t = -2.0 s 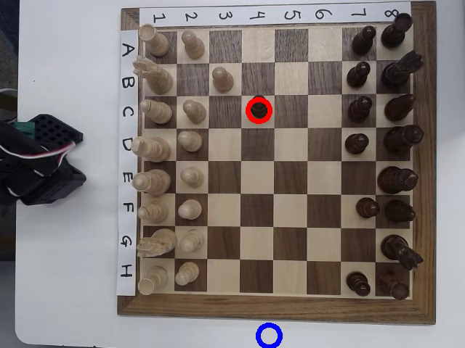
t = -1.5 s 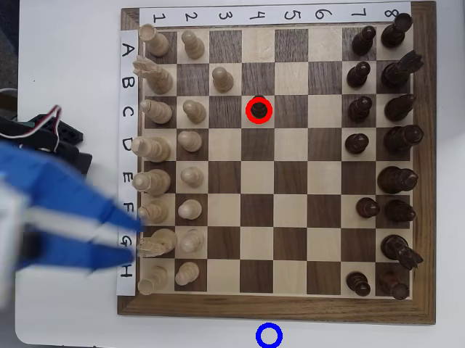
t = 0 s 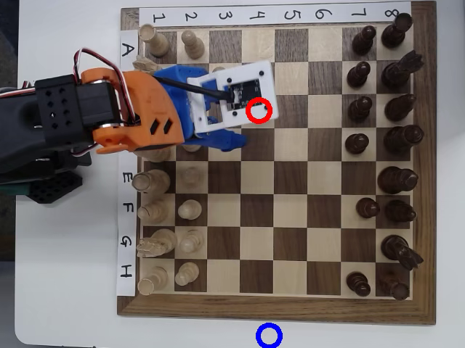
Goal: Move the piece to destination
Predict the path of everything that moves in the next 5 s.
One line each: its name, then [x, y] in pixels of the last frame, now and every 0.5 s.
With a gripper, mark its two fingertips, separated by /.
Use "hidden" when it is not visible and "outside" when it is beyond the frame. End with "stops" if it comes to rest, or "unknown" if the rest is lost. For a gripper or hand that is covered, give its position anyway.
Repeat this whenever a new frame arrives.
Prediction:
gripper: [245, 98]/[247, 124] [257, 76]/[262, 106] [257, 77]/[262, 108] [261, 79]/[266, 110] [261, 81]/[266, 112] [264, 83]/[268, 113] [264, 87]/[268, 117] [264, 87]/[267, 110] [263, 89]/[264, 97] [265, 93]/[266, 99] [276, 88]/[276, 94]

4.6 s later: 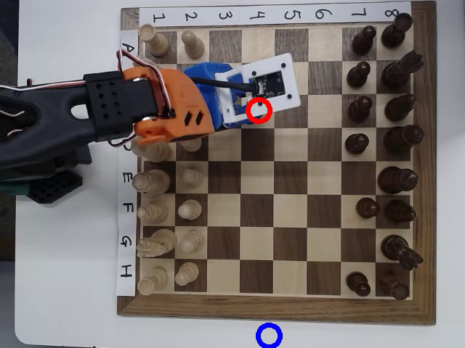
gripper: [267, 92]/[267, 98] [279, 91]/[280, 97] [295, 130]/[295, 137] [304, 201]/[303, 208] [316, 285]/[314, 292] [302, 334]/[299, 340] [290, 345]/outside [282, 341]/[279, 346] [282, 341]/[279, 346] [288, 346]/outside [293, 339]/[290, 344]

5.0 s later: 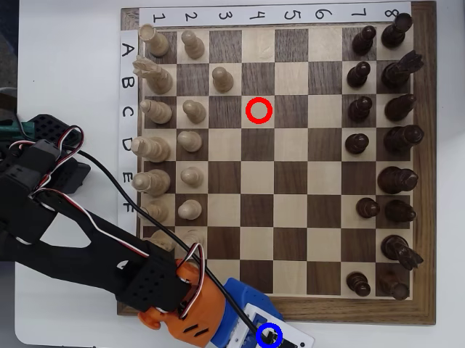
gripper: [293, 339]/[290, 344] [291, 336]/[287, 345] [294, 341]/outside [301, 347]/outside [231, 346]/outside outside [10, 317]/[10, 317] [36, 286]/[36, 287] [42, 281]/[42, 281] stops

